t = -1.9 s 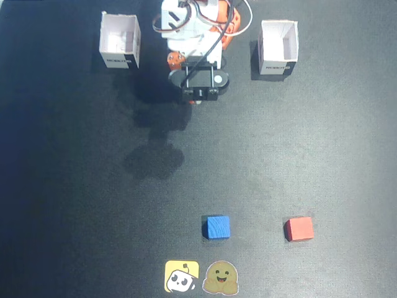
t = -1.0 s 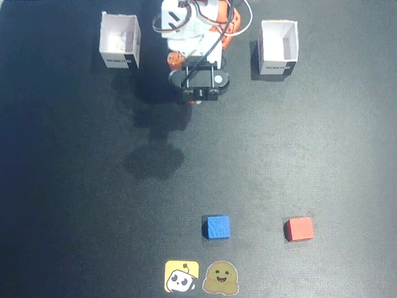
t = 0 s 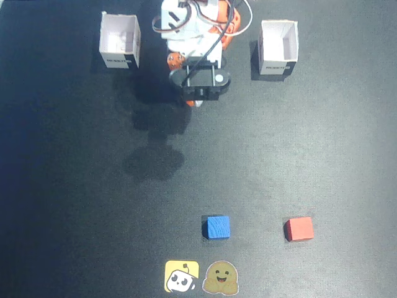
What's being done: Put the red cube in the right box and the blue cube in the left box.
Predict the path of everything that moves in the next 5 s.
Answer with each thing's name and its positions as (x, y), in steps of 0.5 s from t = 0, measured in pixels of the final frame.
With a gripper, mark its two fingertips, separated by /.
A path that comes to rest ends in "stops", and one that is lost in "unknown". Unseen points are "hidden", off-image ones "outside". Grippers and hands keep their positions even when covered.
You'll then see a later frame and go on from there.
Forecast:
gripper: (195, 105)/(195, 105) (207, 115)/(207, 115) (229, 145)/(226, 146) (253, 173)/(243, 174) (270, 198)/(254, 199) (292, 212)/(273, 213) (308, 221)/(282, 224) (315, 226)/(288, 227) (319, 229)/(291, 229) (313, 227)/(293, 227) (309, 228)/(291, 228)

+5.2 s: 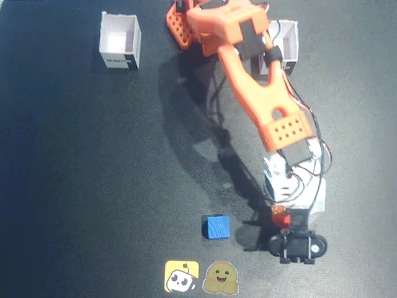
red cube: (290, 224) (265, 203) hidden (143, 92) (134, 75) (118, 48) (106, 26) (109, 25) (114, 32) (118, 42) (118, 41)
gripper: (303, 225)/(284, 224) (275, 205)/(256, 205) (211, 168)/(191, 166) (168, 122)/(148, 116) (120, 86)/(104, 75) (112, 49)/(101, 34) (118, 37)/(112, 21) (123, 36)/(120, 19) (120, 35)/(116, 14) (112, 42)/(111, 39) (138, 80)/(138, 80)

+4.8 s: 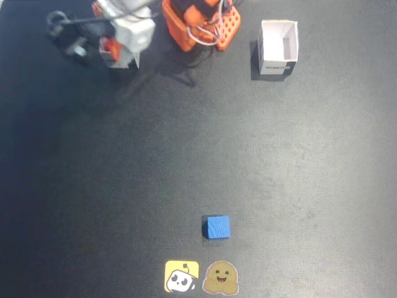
gripper: (122, 64)/(122, 64) (165, 103)/(165, 103) (205, 122)/(205, 122) (217, 146)/(217, 146) (219, 184)/(219, 184) (226, 209)/(214, 210) (233, 225)/(212, 226) (234, 234)/(208, 236) (234, 239)/(211, 241) (233, 241)/(214, 243) (232, 234)/(210, 234)

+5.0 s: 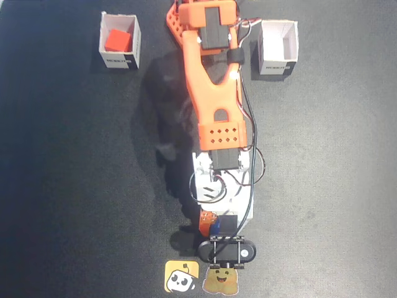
blue cube: (219, 228) (217, 226) (216, 204) (220, 163) (258, 122) (285, 86) (294, 56) (289, 44) (290, 41) (285, 38) (288, 36)
gripper: (232, 234)/(210, 234) (230, 231)/(213, 231) (228, 207)/(210, 207) (223, 168)/(204, 168) (266, 128)/(247, 133) (294, 87)/(278, 97) (299, 53)/(286, 65) (289, 41)/(278, 54) (293, 38)/(284, 52) (289, 33)/(282, 47) (293, 31)/(285, 46)

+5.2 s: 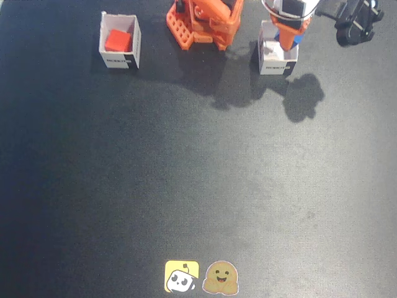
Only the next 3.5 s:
blue cube: (289, 35) (277, 43) (274, 44) hidden (274, 44) stops
gripper: (293, 31)/(285, 47) (291, 30)/(287, 39) (284, 49)/(284, 49) (251, 78)/(251, 78) (201, 90)/(201, 91) (202, 101)/(202, 101) stops

